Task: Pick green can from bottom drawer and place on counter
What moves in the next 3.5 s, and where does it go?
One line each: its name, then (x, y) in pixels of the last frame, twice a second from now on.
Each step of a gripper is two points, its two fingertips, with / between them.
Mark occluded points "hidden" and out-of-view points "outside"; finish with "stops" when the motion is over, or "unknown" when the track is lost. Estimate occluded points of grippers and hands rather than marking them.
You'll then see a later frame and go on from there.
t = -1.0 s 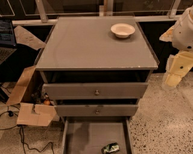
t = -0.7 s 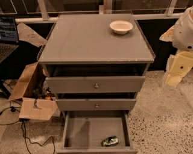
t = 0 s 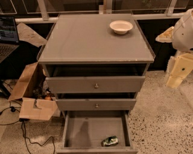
white robot gripper with yellow fingers: (156, 39)/(170, 89) (141, 50)/(157, 100) (129, 60)/(141, 109) (127, 61)/(140, 110) (130, 55)/(143, 106) (137, 49)/(146, 99) (148, 46)/(151, 95) (147, 45)/(153, 95)

